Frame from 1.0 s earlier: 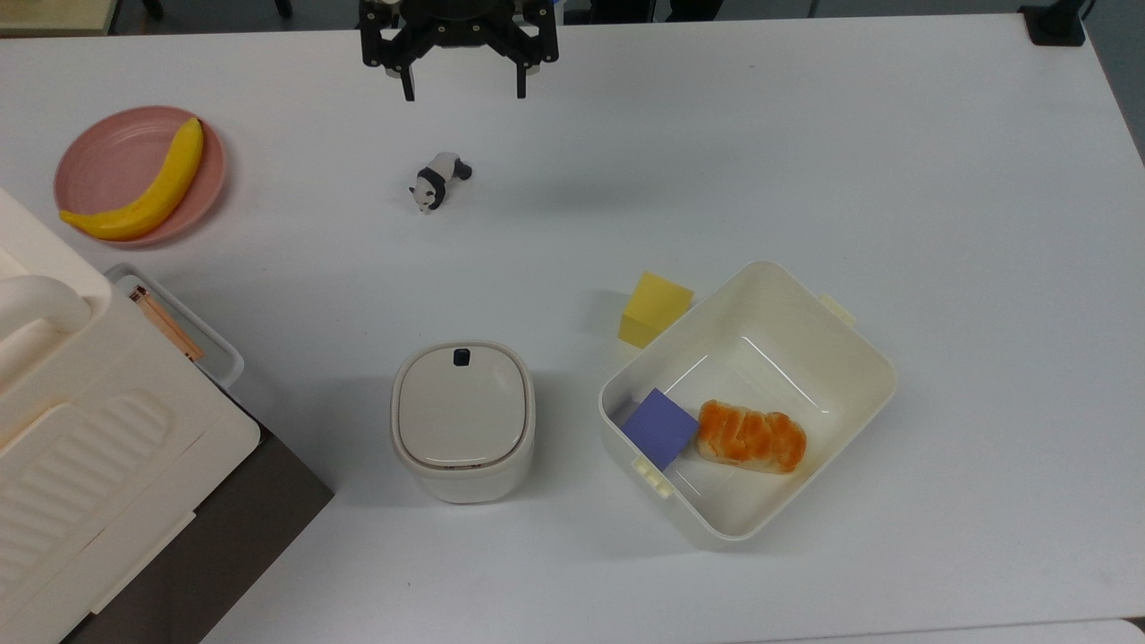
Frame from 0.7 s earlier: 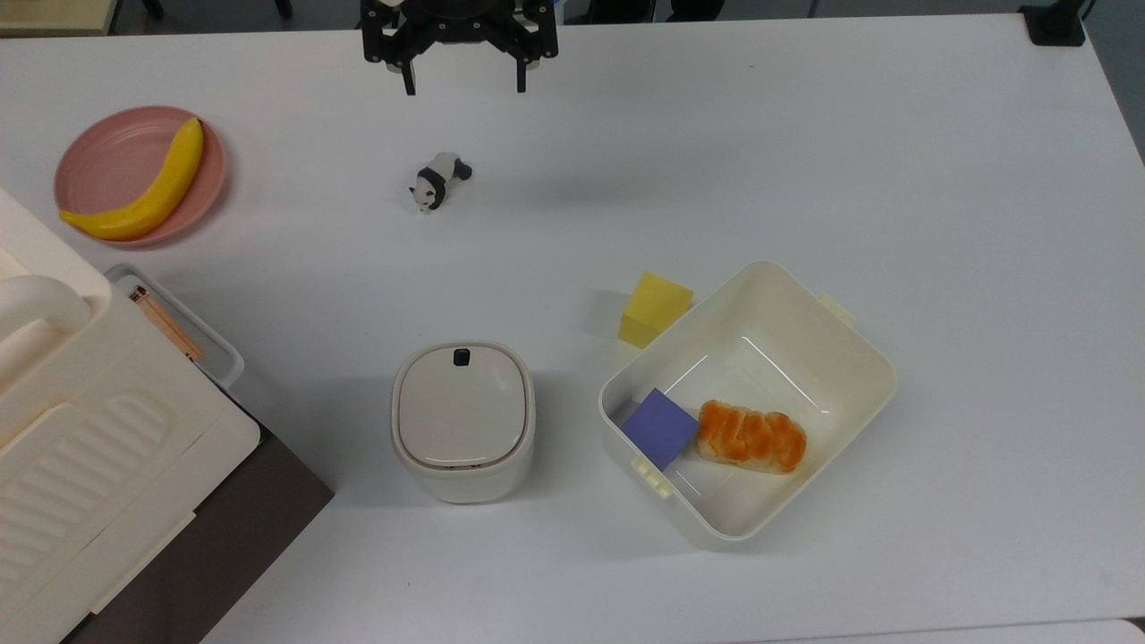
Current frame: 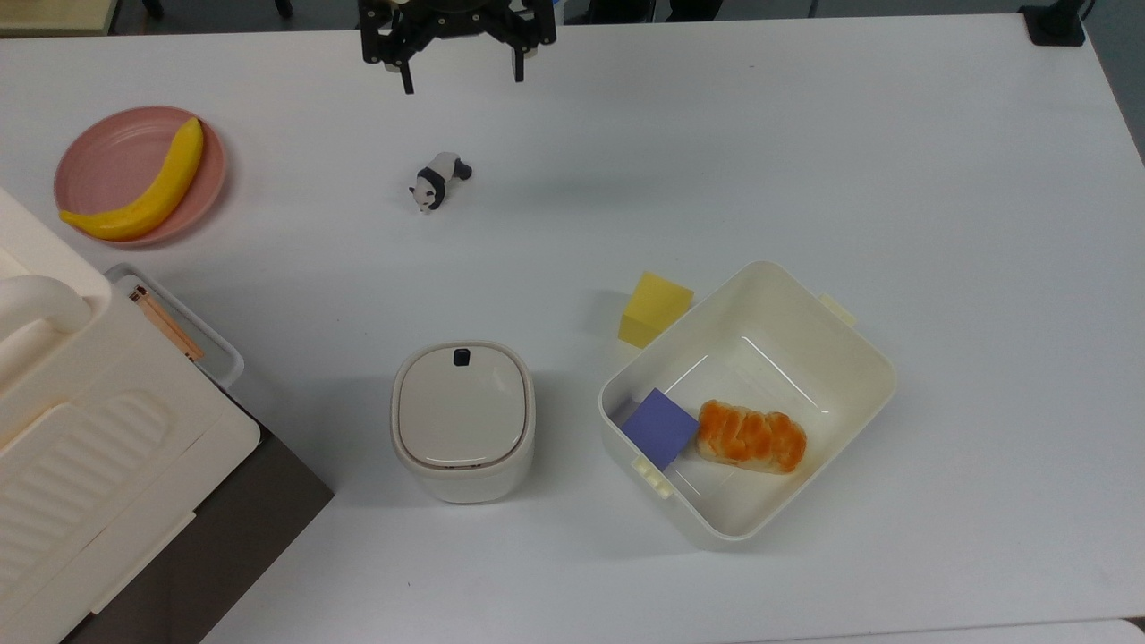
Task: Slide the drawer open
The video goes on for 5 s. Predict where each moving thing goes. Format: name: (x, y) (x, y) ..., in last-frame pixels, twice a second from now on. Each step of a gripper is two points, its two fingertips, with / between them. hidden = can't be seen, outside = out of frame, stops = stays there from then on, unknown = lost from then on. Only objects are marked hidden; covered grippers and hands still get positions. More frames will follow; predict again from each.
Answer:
wooden drawer with white handle: (91, 402) (91, 402) (91, 402) (91, 402) (91, 402) (101, 397) (106, 393) (131, 371) (178, 329) (193, 326) (193, 326)
gripper: (412, 86)/(512, 76) (330, 108)/(429, 81) (199, 225)/(299, 205) (157, 269)/(244, 240) (158, 313)/(231, 284) (184, 319)/(205, 310) (194, 321)/(211, 314) (216, 302)/(227, 297) (270, 255)/(281, 250) (296, 248)/(321, 237) (289, 221)/(368, 198)

